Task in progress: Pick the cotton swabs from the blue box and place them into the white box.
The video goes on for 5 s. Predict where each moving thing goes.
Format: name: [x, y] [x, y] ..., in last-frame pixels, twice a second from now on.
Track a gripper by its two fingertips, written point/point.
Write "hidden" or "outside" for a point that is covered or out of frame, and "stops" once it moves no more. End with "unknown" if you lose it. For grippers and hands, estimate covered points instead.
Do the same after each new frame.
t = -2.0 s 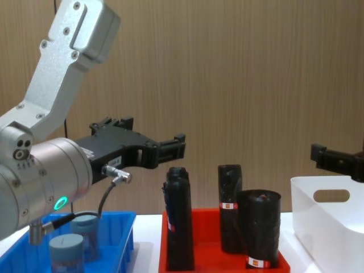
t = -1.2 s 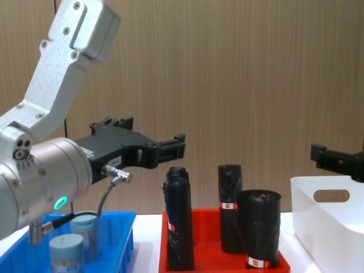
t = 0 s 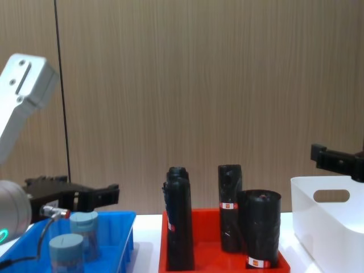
clear jar with blue lid: [67, 262] [67, 262] [67, 262] [67, 262] [67, 262] [67, 262] [67, 262] [67, 258] [67, 241] [77, 220] [102, 193]
left gripper: [115, 192]/[63, 183] [98, 216]/[46, 211] [88, 231]/[37, 230] [80, 237]/[29, 235] [78, 243]/[27, 241] [79, 246]/[30, 245] [81, 248]/[41, 246] [83, 243]/[53, 241] [82, 225]/[51, 223] [90, 203]/[60, 200] [114, 176]/[84, 171]

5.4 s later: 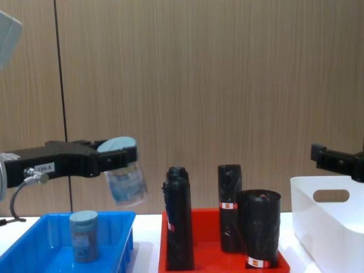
clear jar with blue lid: [123, 171] [161, 170] [195, 185] [207, 197] [208, 198] stops
left gripper: [133, 154]/[103, 148] [167, 150]/[138, 143] [197, 163]/[171, 155] [207, 174]/[183, 166] [208, 175]/[184, 167] stops
right gripper: [315, 152]/[363, 143] [315, 152]/[363, 143] [315, 152]/[363, 143] [313, 155]/[361, 145] [302, 167]/[347, 154] [292, 179]/[332, 163] [279, 194]/[315, 175] [259, 224]/[288, 197] [238, 229]/[266, 202] [217, 227]/[245, 201] [199, 216]/[230, 192]

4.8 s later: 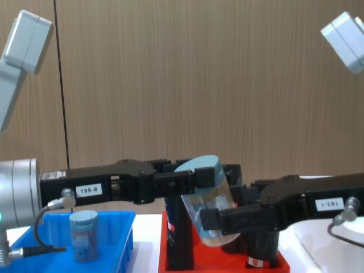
clear jar with blue lid: [209, 200] [209, 201] [205, 203] [204, 204] [202, 205] [216, 198] [252, 183] [298, 165] [350, 157] [363, 167] hidden
right gripper: [205, 219]/[234, 195] [191, 212]/[224, 188] [182, 218]/[218, 196] [181, 224]/[211, 204] [184, 224]/[204, 210] [199, 217]/[219, 204] [235, 200]/[257, 187] [280, 180]/[304, 170] [329, 169]/[354, 162] [347, 178]/[363, 171] [349, 189]/[363, 178]

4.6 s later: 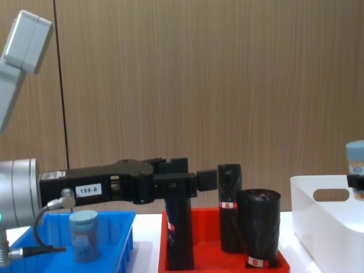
left gripper: [212, 180]/[182, 167] [212, 180]/[182, 167] [212, 180]/[182, 167] [215, 182]/[179, 168] [213, 180]/[172, 165] [207, 173]/[162, 156] [198, 162]/[151, 145] [189, 151]/[139, 133] [182, 142]/[130, 124] stops
right gripper: [350, 181]/[363, 173] [349, 191]/[363, 179] [350, 188]/[363, 176] [336, 187]/[363, 175] [322, 180]/[363, 169] [316, 164]/[363, 154] [315, 158]/[363, 148] [315, 155]/[363, 145] [315, 153]/[363, 143] [312, 155]/[363, 146] [297, 172]/[344, 161]

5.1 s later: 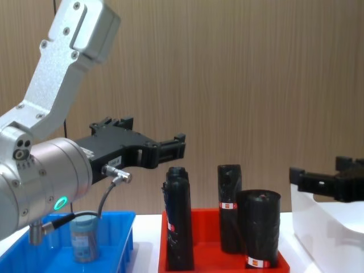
wide black garbage bag roll: [260, 239] [260, 239] [260, 239] [260, 239] [260, 236] [261, 221] [262, 206] [285, 167] [325, 129] [359, 127] [363, 163]
right gripper: [293, 176]/[340, 164] [284, 195]/[326, 183] [270, 201]/[310, 189] [255, 207]/[293, 196] [244, 209]/[279, 197] [247, 191]/[277, 181] [251, 173]/[274, 164] [276, 133]/[298, 127] [316, 96]/[339, 93] [349, 97]/[363, 95] [357, 135]/[363, 131]

